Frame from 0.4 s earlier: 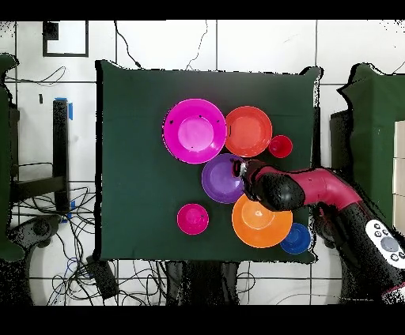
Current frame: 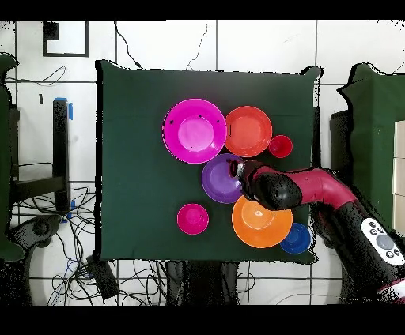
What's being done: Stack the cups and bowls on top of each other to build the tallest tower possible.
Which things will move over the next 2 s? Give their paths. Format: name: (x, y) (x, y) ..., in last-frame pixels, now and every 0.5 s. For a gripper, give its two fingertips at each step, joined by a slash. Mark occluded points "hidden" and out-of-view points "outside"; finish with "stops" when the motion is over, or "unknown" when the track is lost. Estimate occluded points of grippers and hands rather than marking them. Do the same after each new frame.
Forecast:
gripper: (232, 160)/(243, 161) (234, 158)/(245, 159) (245, 154)/(256, 154) (246, 153)/(258, 153) (240, 154)/(251, 155)

